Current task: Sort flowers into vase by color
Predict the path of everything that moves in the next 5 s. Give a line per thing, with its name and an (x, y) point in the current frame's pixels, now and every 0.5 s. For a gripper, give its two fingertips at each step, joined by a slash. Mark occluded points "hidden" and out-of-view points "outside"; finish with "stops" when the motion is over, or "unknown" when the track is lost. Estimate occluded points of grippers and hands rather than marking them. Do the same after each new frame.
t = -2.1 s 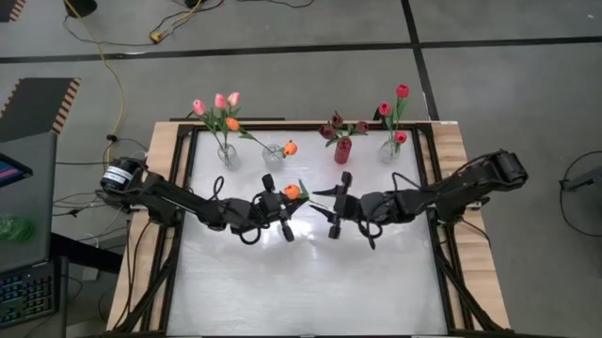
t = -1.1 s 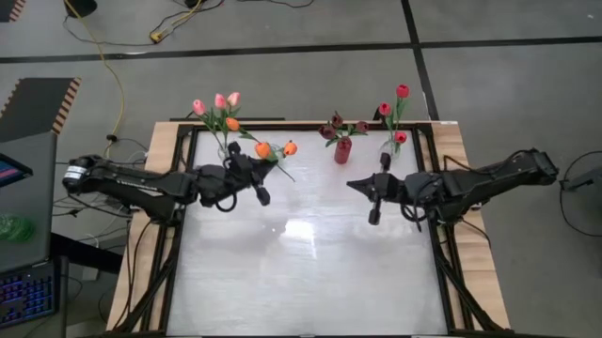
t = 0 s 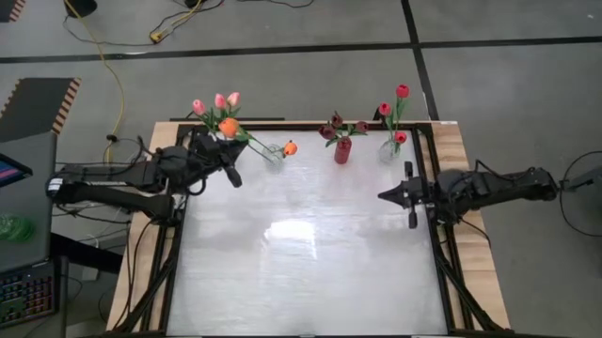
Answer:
orange tulip: (241, 136) (243, 128) (252, 126) (262, 133) (267, 140) stops
orange tulip: (246, 135) (247, 134) (247, 133) (248, 128) (248, 121) stops
robot's left gripper: (248, 139)/(248, 139) (245, 125)/(245, 125) (256, 126)/(256, 126) (266, 135)/(266, 135) (264, 134)/(269, 139) (254, 132)/(260, 138) (238, 136)/(241, 139) (234, 164)/(234, 164) (232, 174)/(232, 174) (233, 179)/(233, 179) (232, 179)/(232, 179)
robot's right gripper: (378, 196)/(378, 195) (380, 197)/(380, 197) (385, 195)/(385, 194) (385, 196)/(385, 195) (385, 196)/(385, 195) (385, 195)/(385, 194) (386, 193)/(386, 192) (393, 191)/(393, 191) (386, 196)/(386, 195) (377, 202)/(377, 201) (377, 202)/(377, 201)

